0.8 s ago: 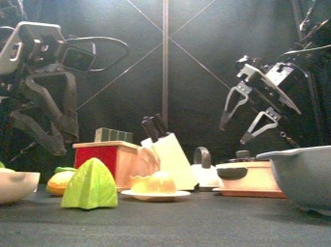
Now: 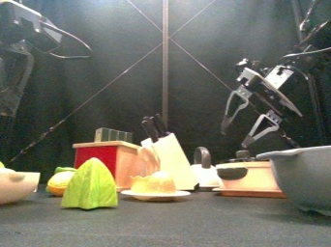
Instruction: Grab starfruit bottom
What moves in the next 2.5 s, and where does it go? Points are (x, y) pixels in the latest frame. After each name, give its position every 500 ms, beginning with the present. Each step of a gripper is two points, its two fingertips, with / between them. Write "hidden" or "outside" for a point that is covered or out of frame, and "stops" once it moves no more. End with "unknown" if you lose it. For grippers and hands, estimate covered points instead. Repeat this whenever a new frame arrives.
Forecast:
starfruit bottom piece: (3, 169) (3, 169) (3, 169) (4, 167) (7, 173) (18, 166)
left gripper: (2, 114)/(11, 116) (2, 139)/(10, 140) (16, 170)/(22, 169) (16, 181)/(23, 175) (5, 182)/(13, 176) (16, 167)/(20, 165)
right gripper: (223, 134)/(244, 147) (221, 135)/(242, 147) (223, 138)/(242, 151) (225, 142)/(242, 155) (226, 145)/(244, 158) (227, 146)/(245, 159)

